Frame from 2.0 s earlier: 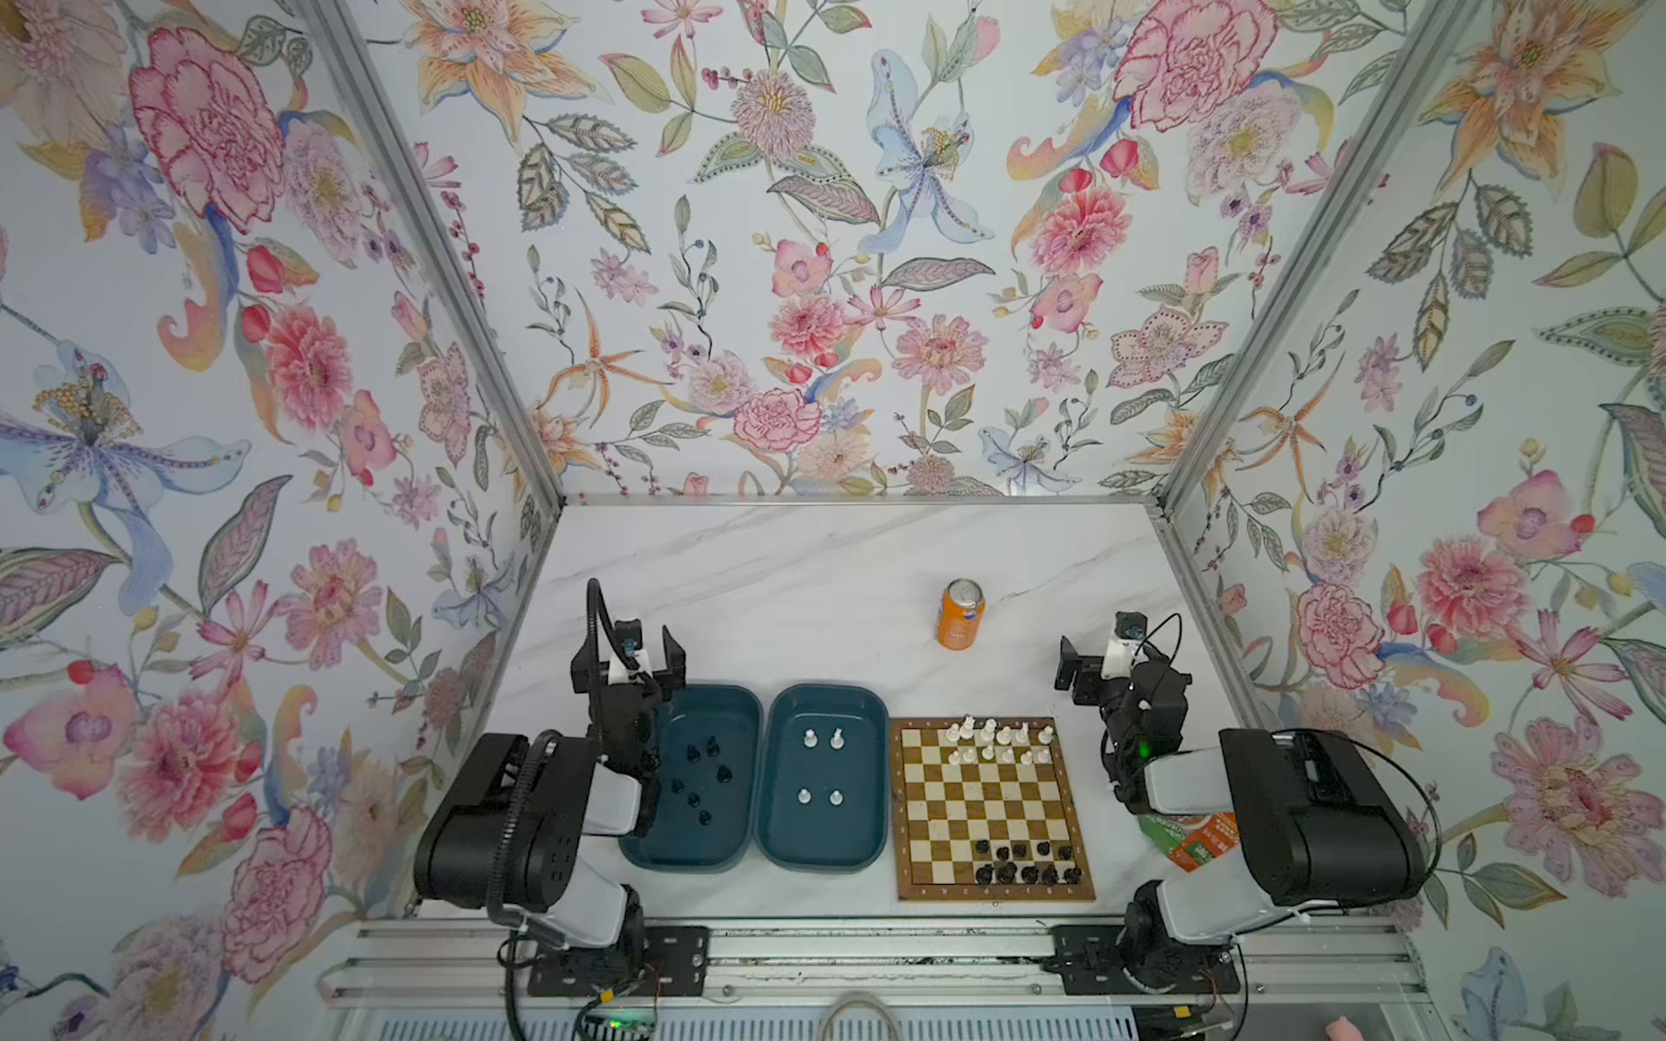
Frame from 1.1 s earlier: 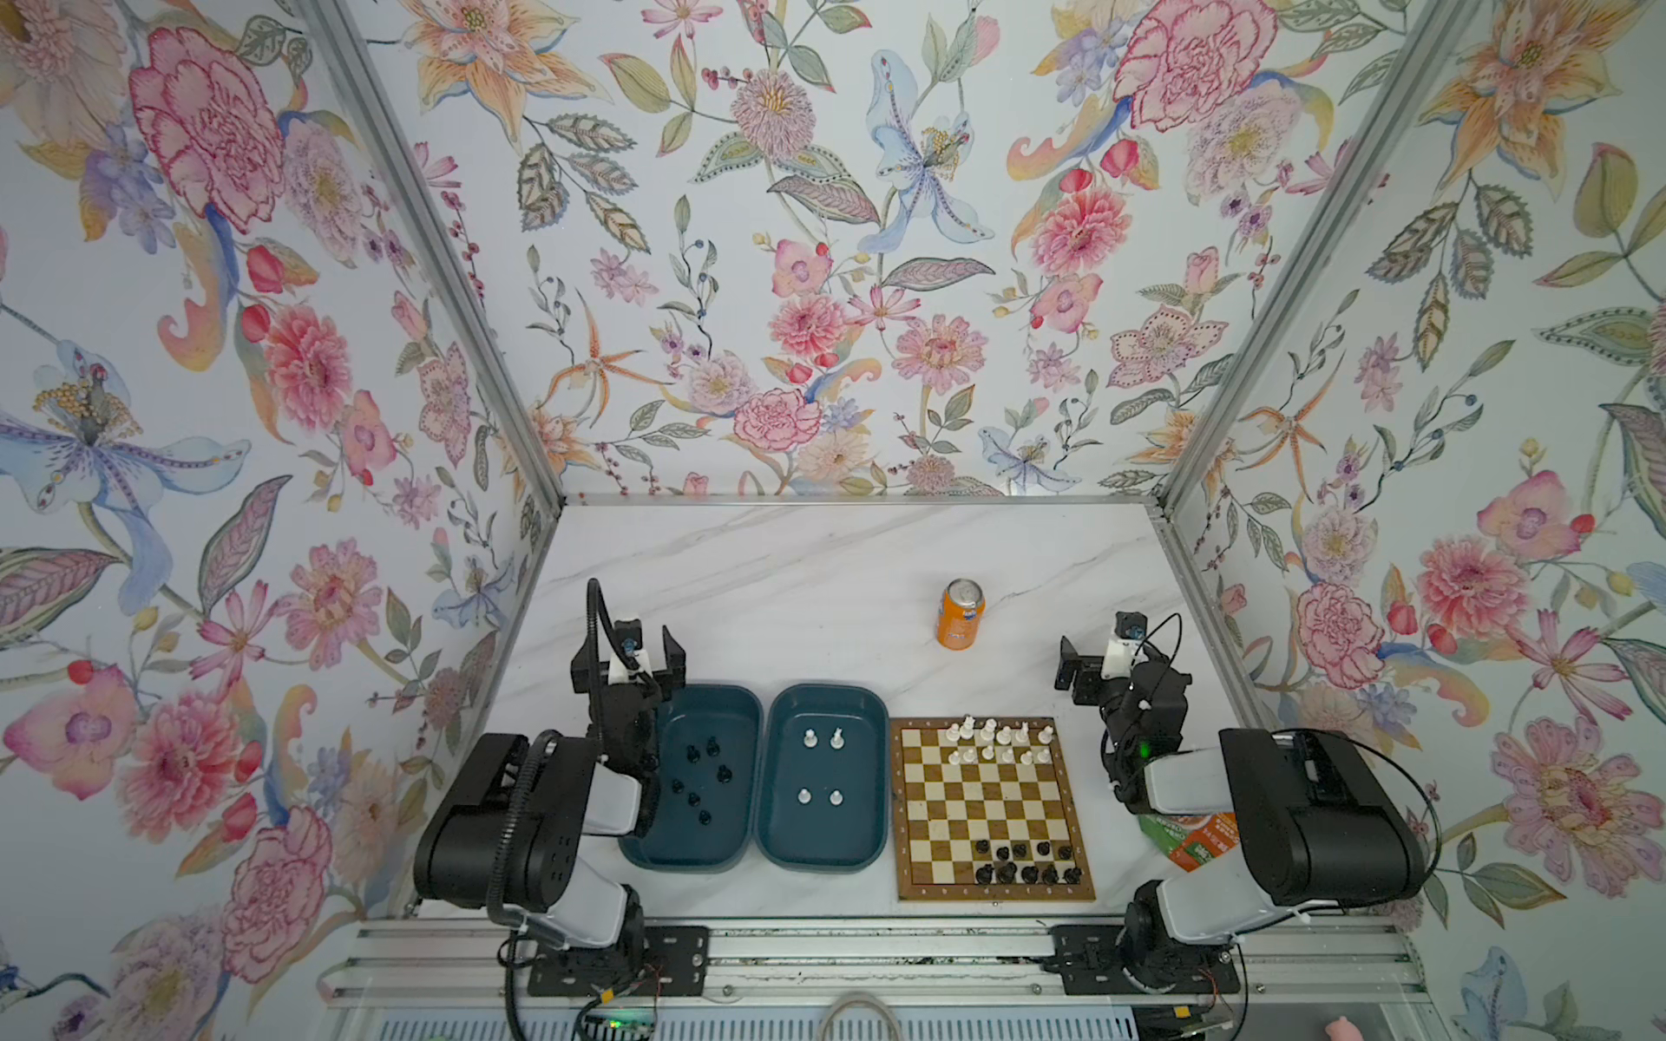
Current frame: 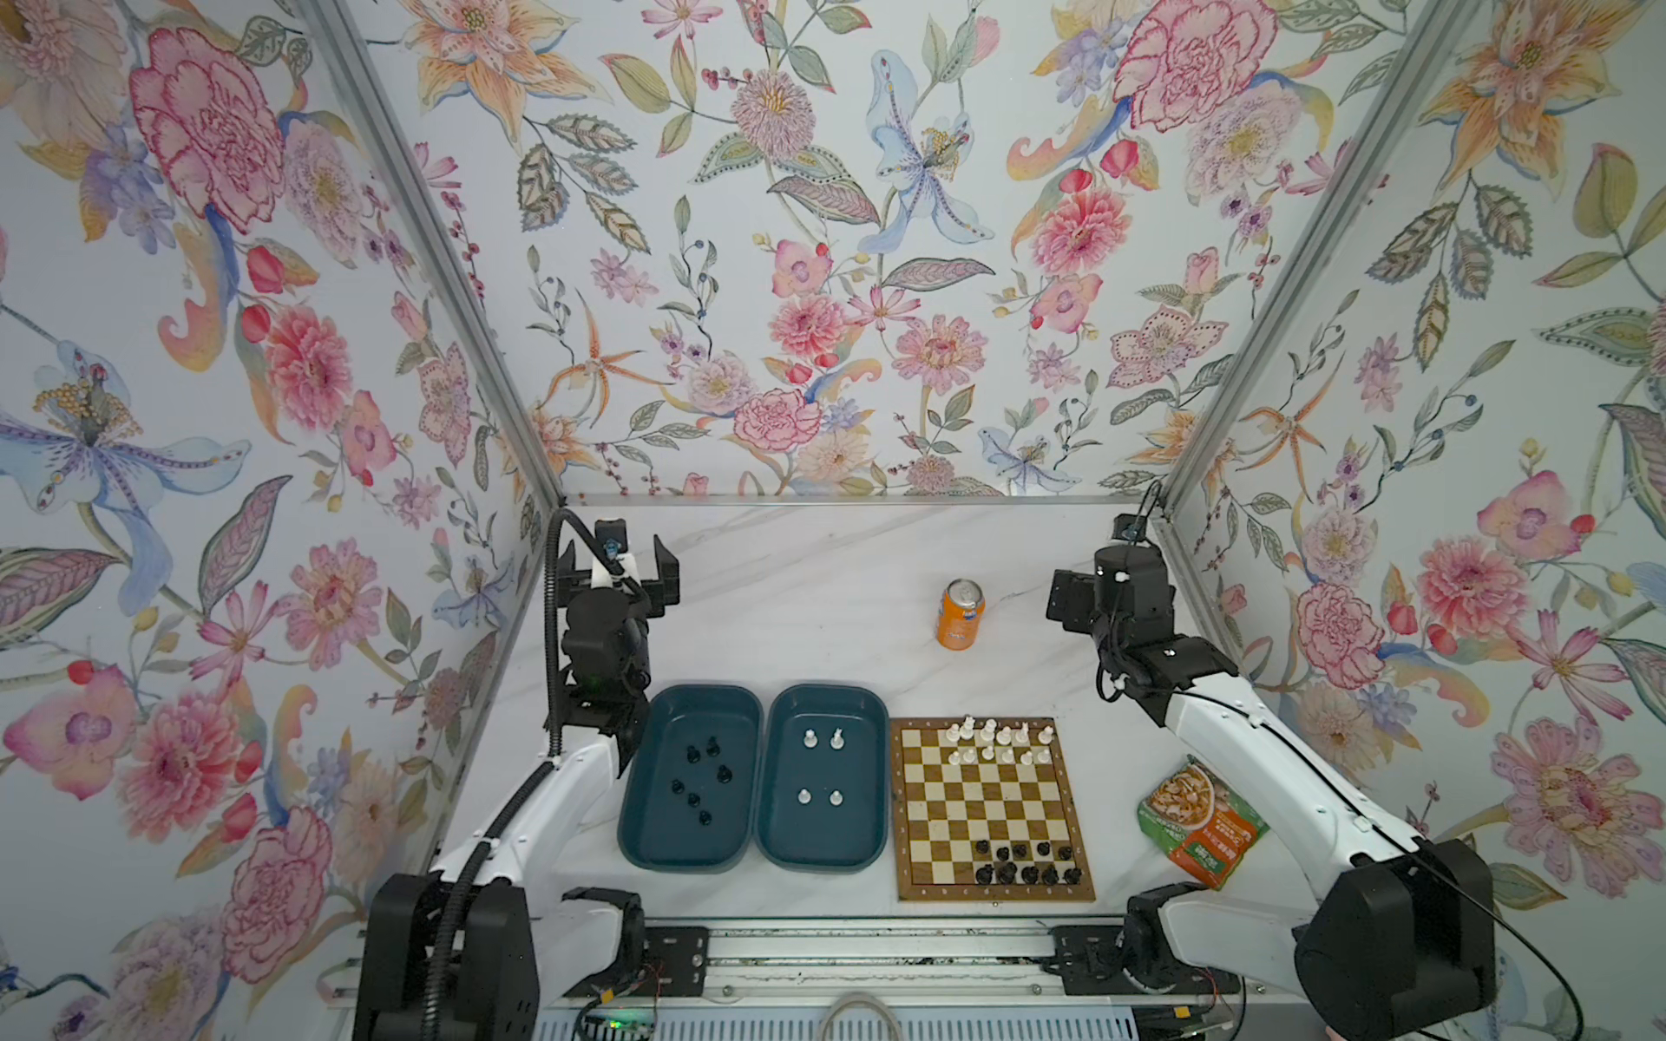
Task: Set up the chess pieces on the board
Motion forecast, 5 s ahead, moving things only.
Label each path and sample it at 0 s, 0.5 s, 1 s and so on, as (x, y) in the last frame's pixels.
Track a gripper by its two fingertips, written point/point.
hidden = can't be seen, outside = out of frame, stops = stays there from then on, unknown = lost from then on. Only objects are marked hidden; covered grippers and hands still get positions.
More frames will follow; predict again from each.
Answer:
left gripper: (570, 539)/(656, 534) (590, 575)/(677, 573) (610, 612)/(699, 612) (601, 637)/(685, 635) (594, 646)/(678, 644) (596, 648)/(679, 645) (602, 646)/(686, 645) stops
right gripper: (1057, 573)/(1135, 575) (969, 626)/(1025, 626) (882, 679)/(915, 677) (837, 705)/(865, 704) (822, 718)/(850, 718) (820, 727)/(849, 727) stops

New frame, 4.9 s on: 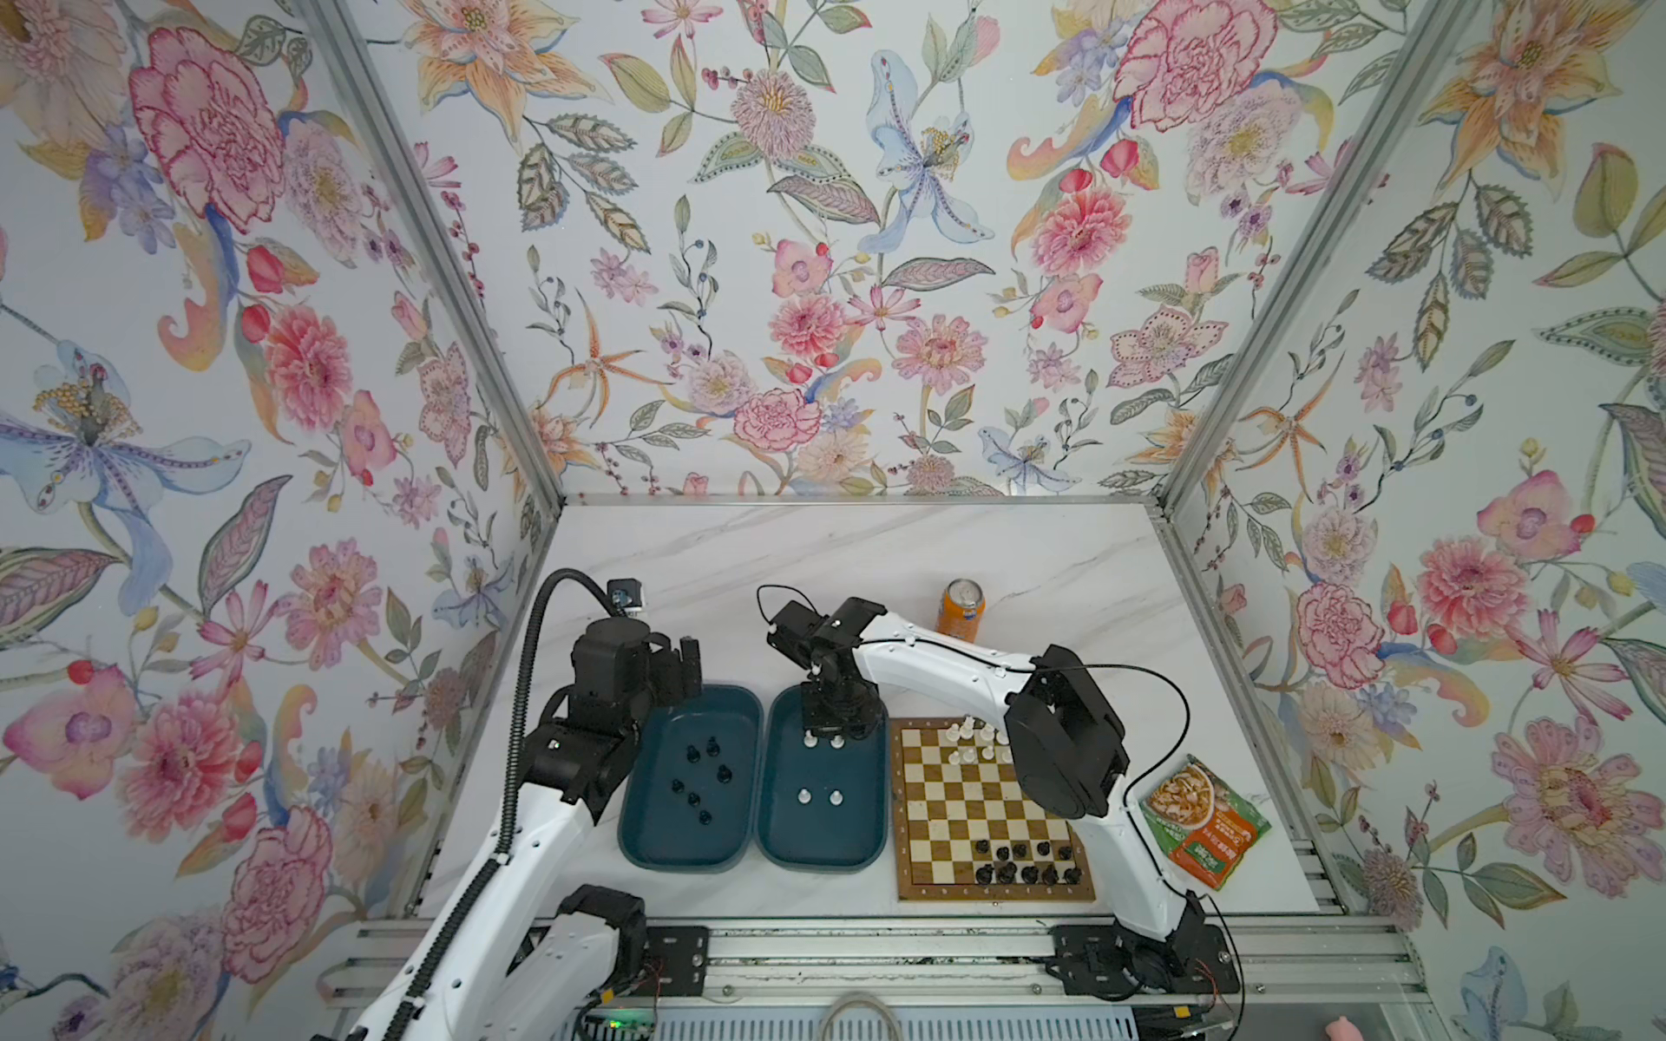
white chess piece: (838, 739) (838, 739) (836, 735) (838, 694) hidden (929, 718) (932, 723) (930, 728) stops
left gripper: (607, 638)/(690, 638) (607, 638)/(690, 638) (609, 638)/(692, 638) (609, 623)/(695, 623) (640, 609)/(726, 609) (703, 625)/(786, 630) (705, 617)/(789, 622) stops
right gripper: (828, 734)/(846, 734) (830, 734)/(844, 734) (828, 730)/(841, 730) (830, 691)/(843, 691) (898, 682)/(911, 682) (921, 713)/(934, 713) (924, 718)/(937, 718) (922, 723)/(935, 723) stops

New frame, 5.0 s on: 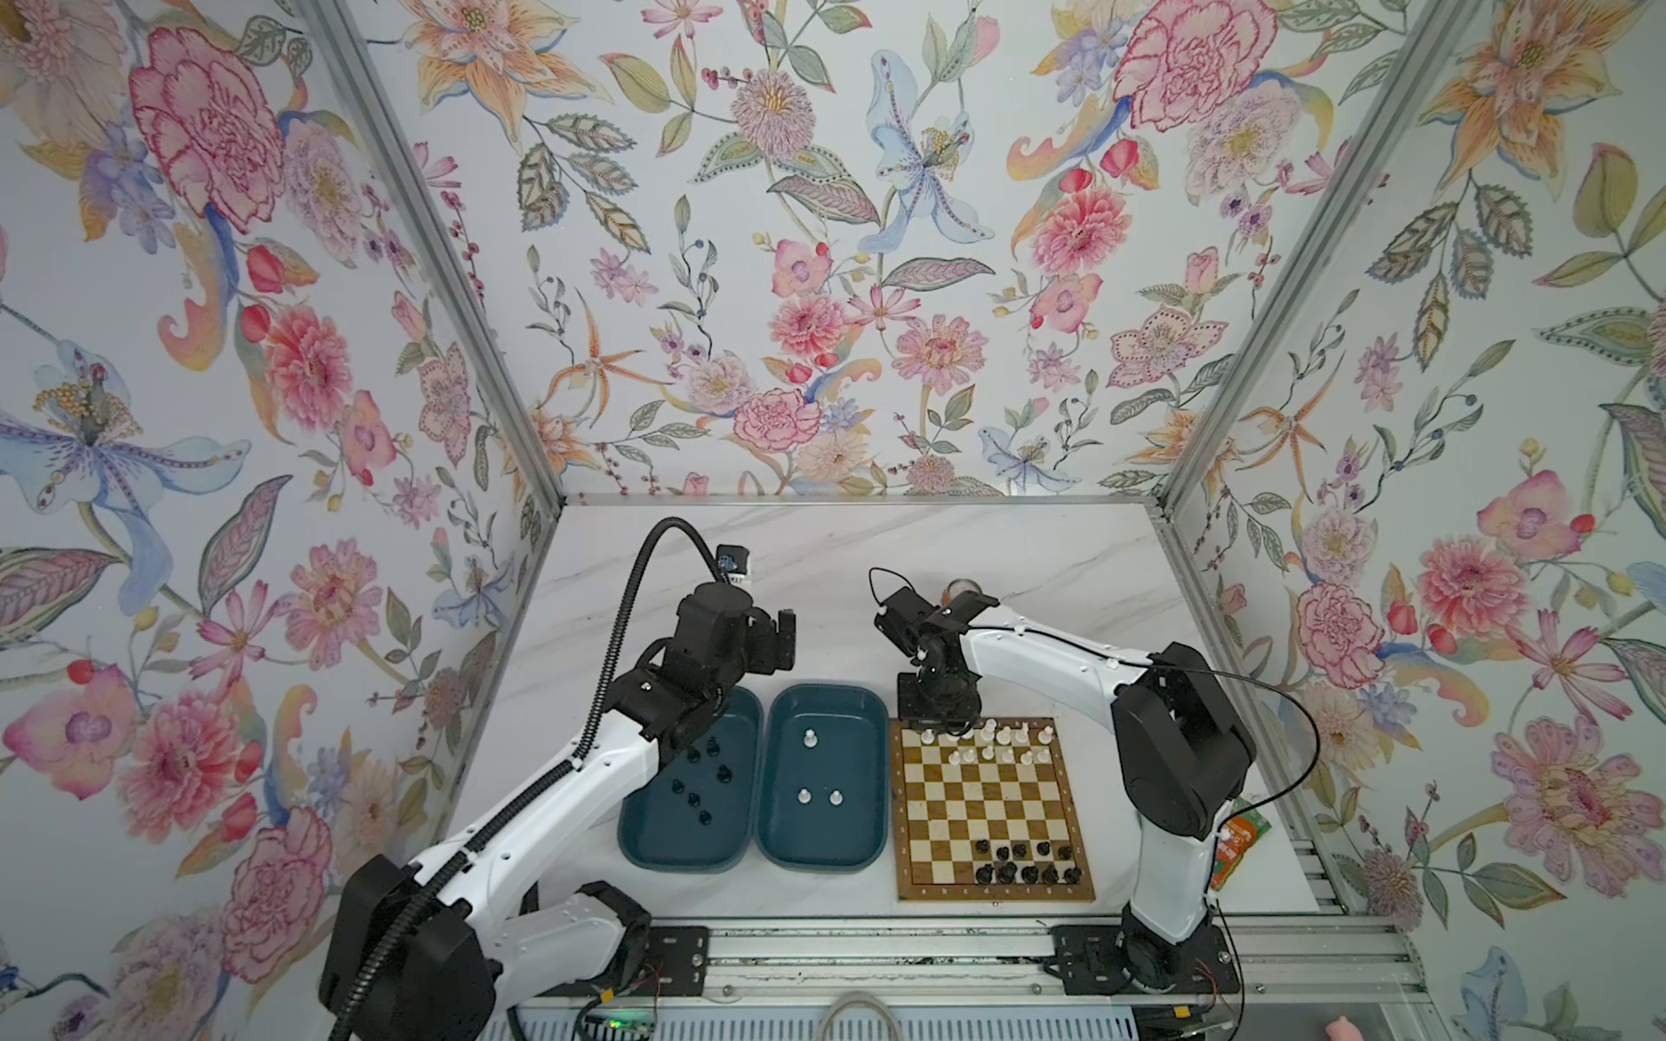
white chess piece: (810, 739) (810, 739) (810, 739) (810, 739) (810, 739) (810, 739) (810, 739) (814, 733) hidden hidden (911, 721)
left gripper: (708, 606)/(789, 609) (690, 619)/(773, 625) (620, 658)/(700, 651) (617, 665)/(698, 659) (617, 668)/(698, 665) (619, 669)/(700, 666) (620, 669)/(700, 666) (620, 669)/(700, 666) (622, 658)/(704, 656) (630, 635)/(714, 634) (639, 624)/(722, 624)
right gripper: (914, 729)/(940, 729) (898, 677)/(927, 677) (830, 679)/(859, 679) (811, 707)/(837, 707) (803, 721)/(829, 721) (798, 730)/(824, 730) (801, 731)/(816, 731) (806, 727)/(819, 727) (826, 687)/(839, 687) (872, 695)/(885, 695) (899, 713)/(912, 713)

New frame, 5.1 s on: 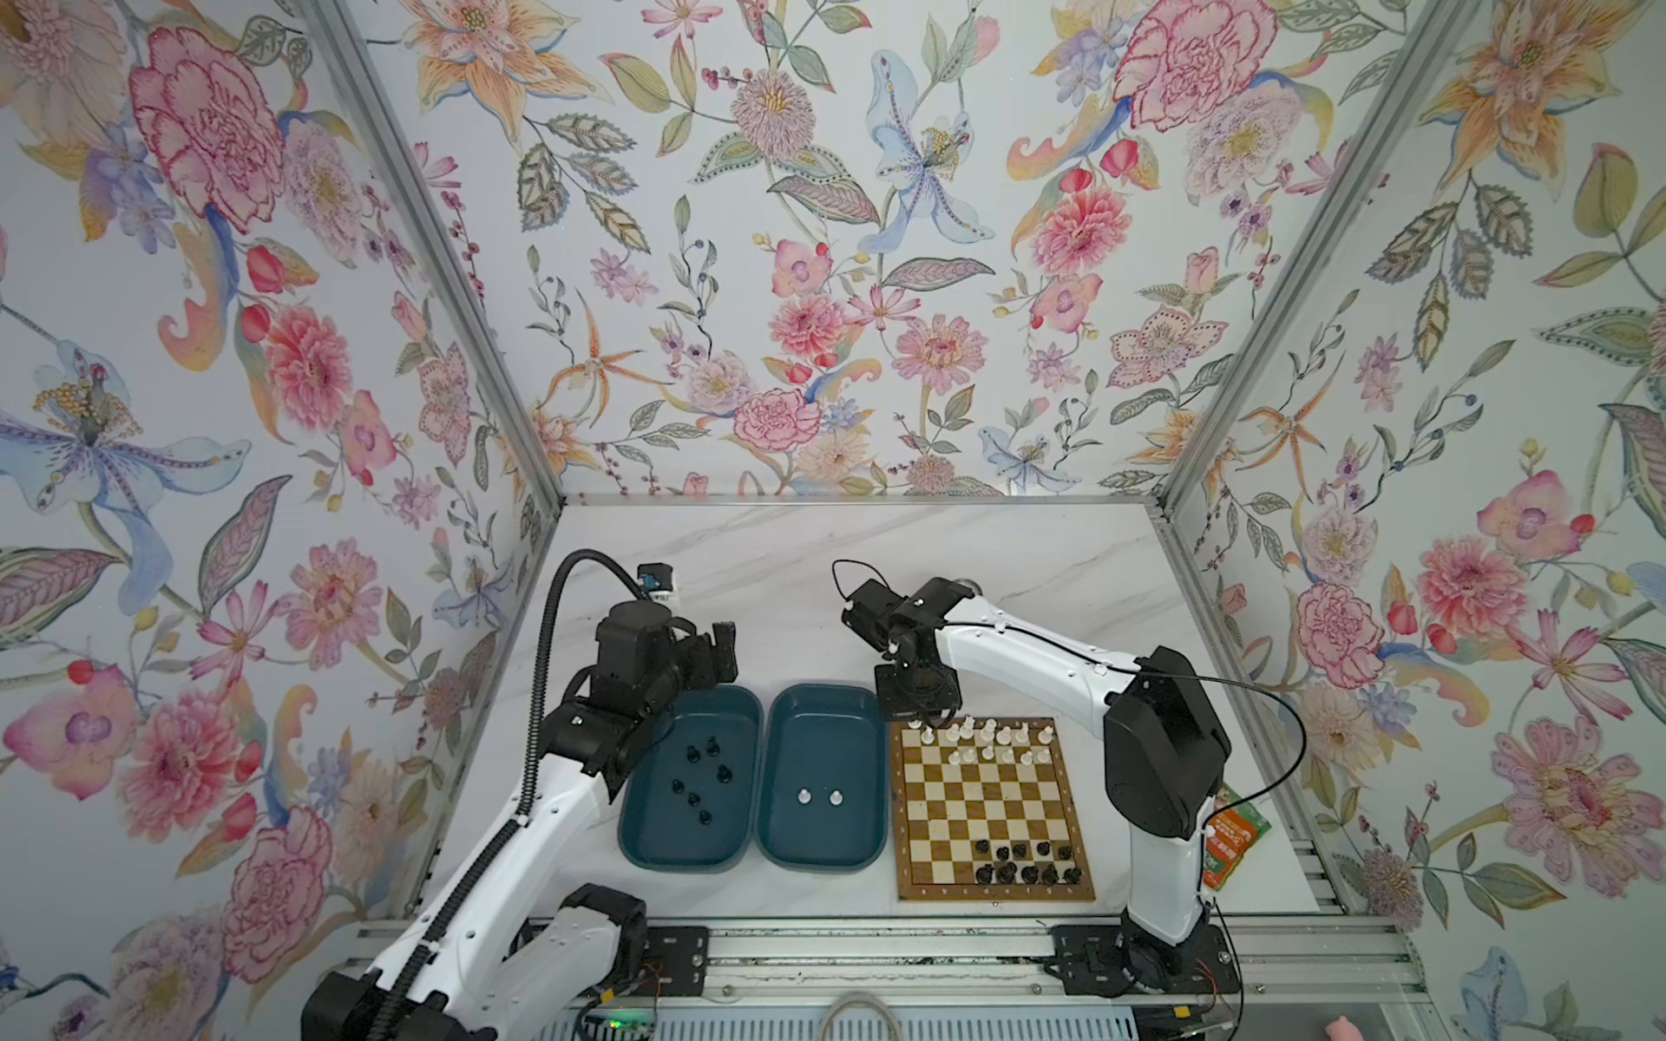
left gripper: (640, 622)/(724, 622) (642, 616)/(727, 616) (643, 610)/(729, 610) (643, 611)/(729, 611) (643, 611)/(729, 611) (643, 609)/(729, 609) (631, 640)/(717, 638) (620, 662)/(708, 658) stops
right gripper: (903, 716)/(916, 716) (901, 723)/(914, 723) (901, 726)/(914, 726) (901, 730)/(914, 730) (894, 725)/(918, 725) (884, 696)/(912, 696) (849, 724)/(878, 724) (825, 765)/(854, 765) (820, 786)/(847, 786) stops

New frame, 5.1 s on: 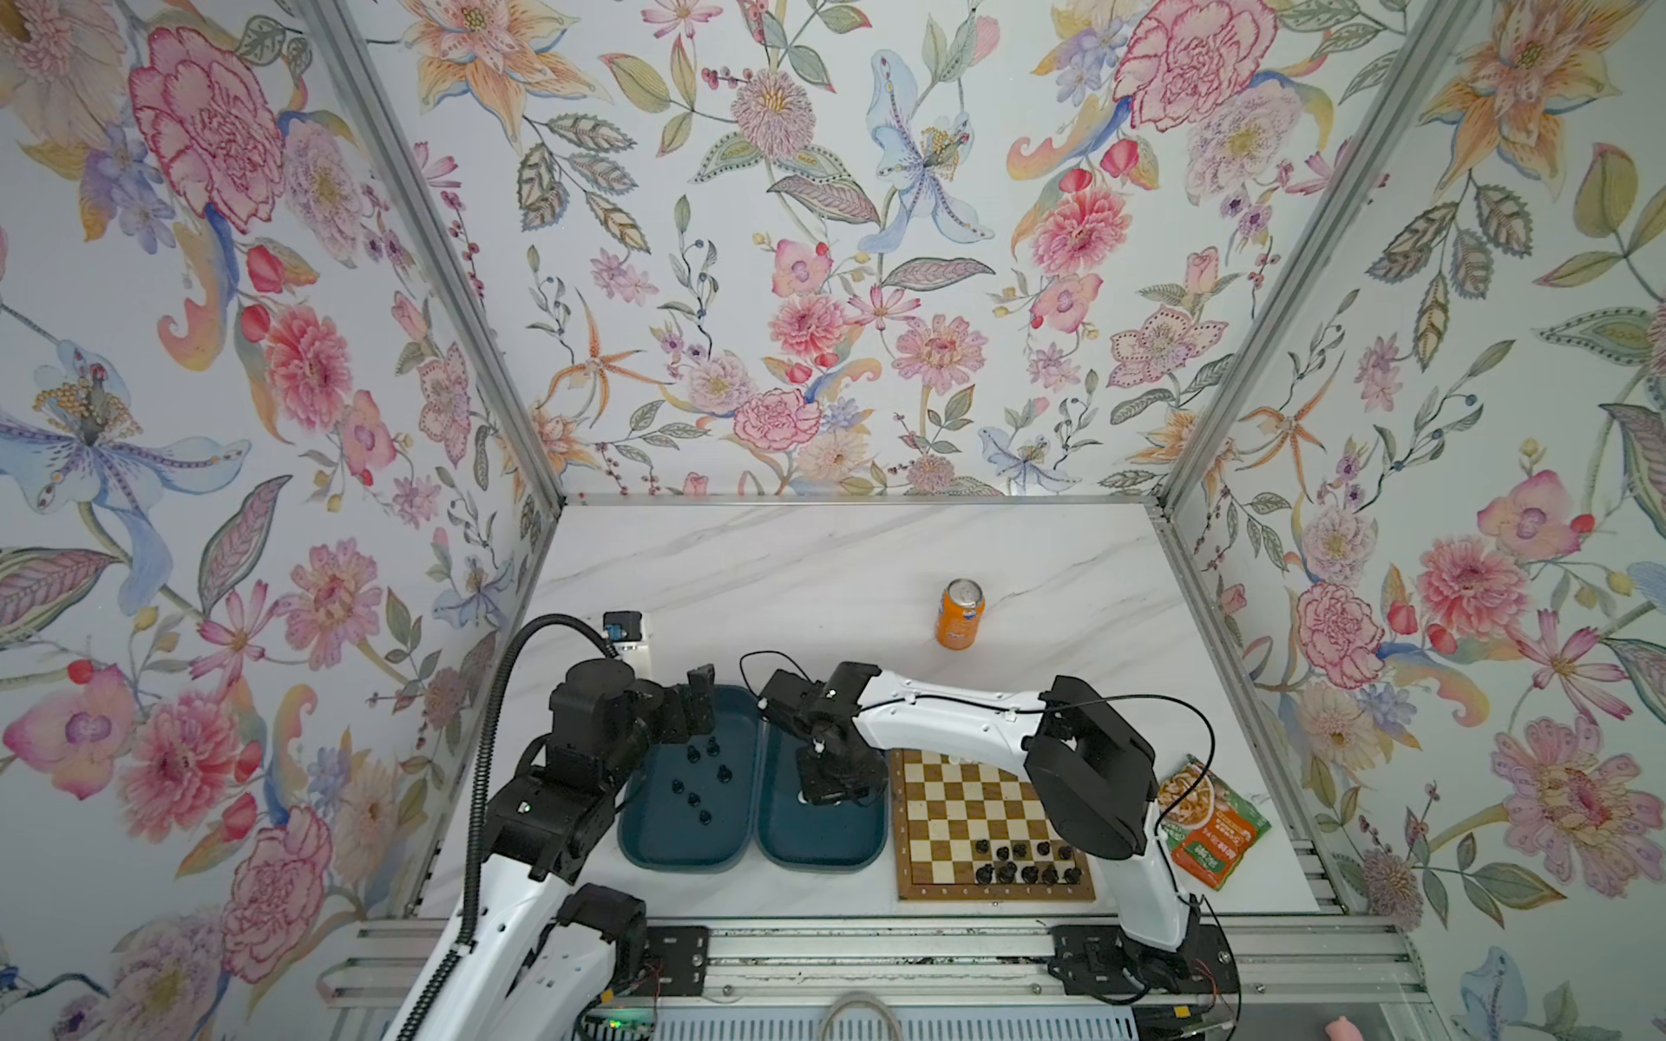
white chess pawn: (836, 796) (836, 796) (833, 789) hidden hidden hidden hidden (929, 755) stops
left gripper: (617, 669)/(705, 664) (617, 669)/(705, 664) (617, 669)/(705, 664) (625, 656)/(711, 653) (683, 649)/(765, 655) (717, 642)/(799, 649) (717, 632)/(801, 640) (716, 627)/(799, 635) (716, 627)/(799, 635) (716, 629)/(797, 637) (641, 640)/(722, 636)
right gripper: (828, 794)/(841, 794) (828, 794)/(841, 794) (825, 786)/(838, 786) (854, 731)/(867, 731) (909, 743)/(922, 743) (930, 749)/(943, 749) (926, 748)/(939, 748) (924, 750)/(937, 750) (920, 750)/(939, 750) (921, 743)/(946, 743) (884, 727)/(912, 727)

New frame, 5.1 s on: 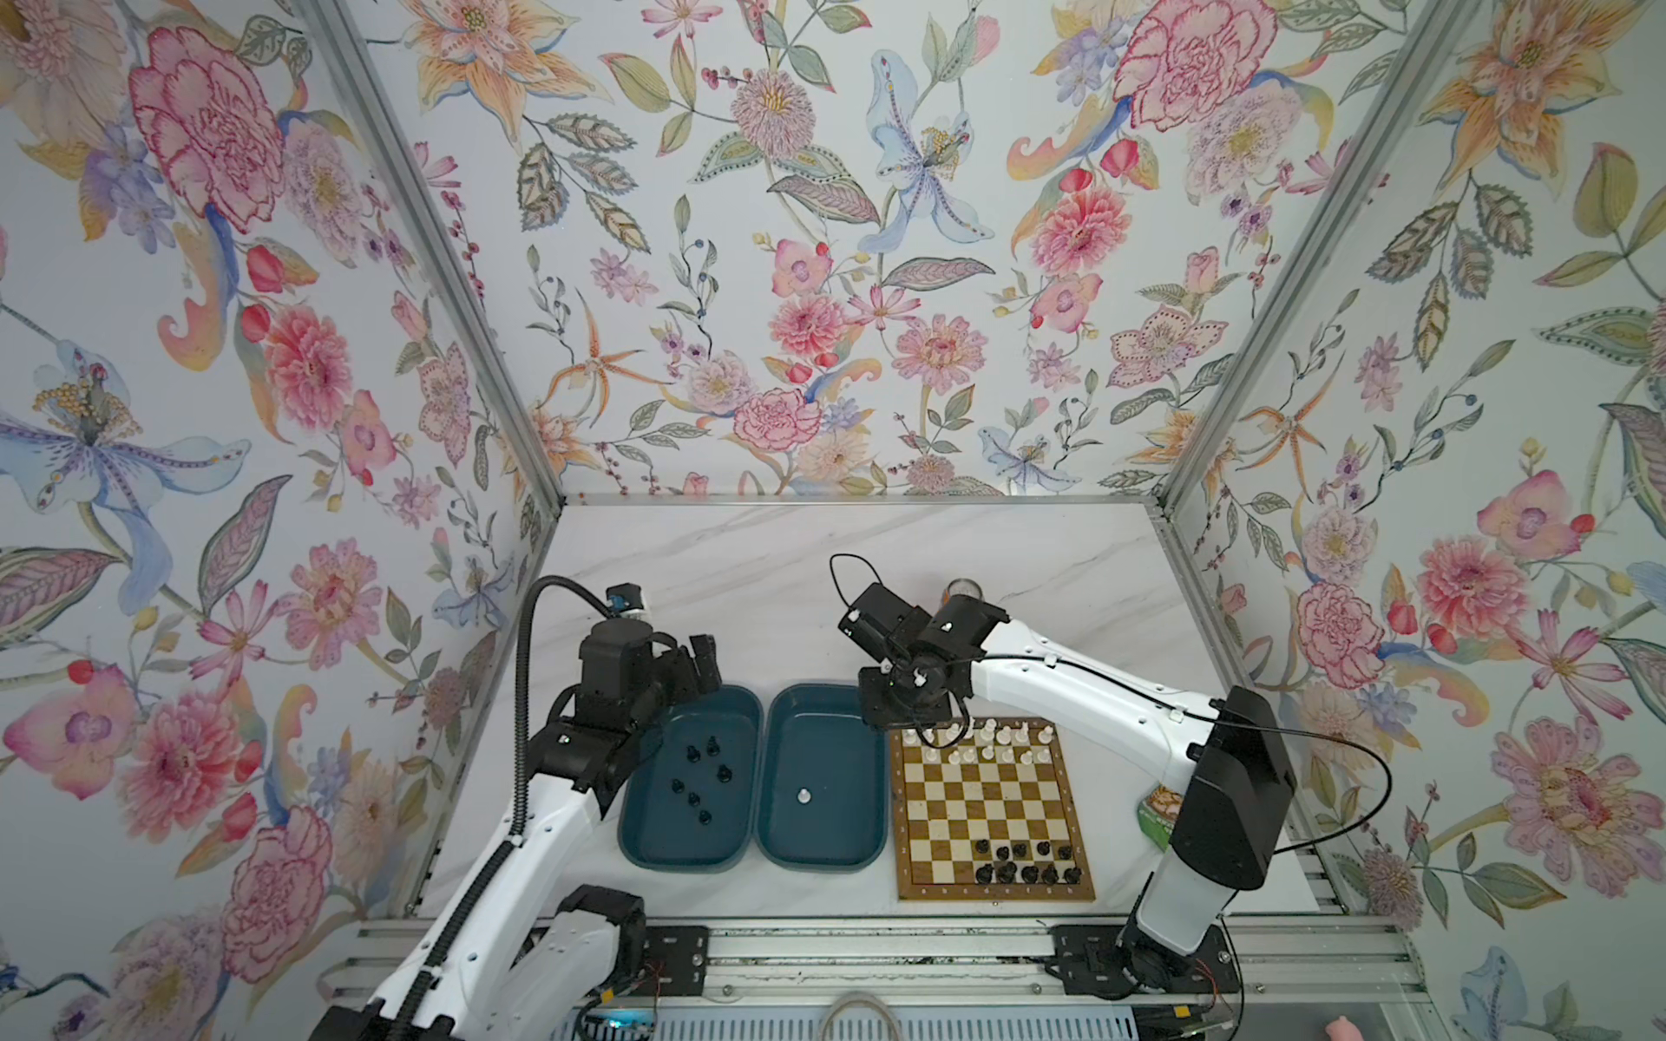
right gripper: (875, 723)/(903, 723) (804, 778)/(830, 776) (794, 789)/(820, 786) (792, 791)/(818, 788) (791, 793)/(816, 790) (791, 794)/(815, 791) (793, 794)/(813, 791) (795, 794)/(811, 793) (798, 791)/(811, 791) (818, 766)/(831, 766) (846, 737)/(859, 737)

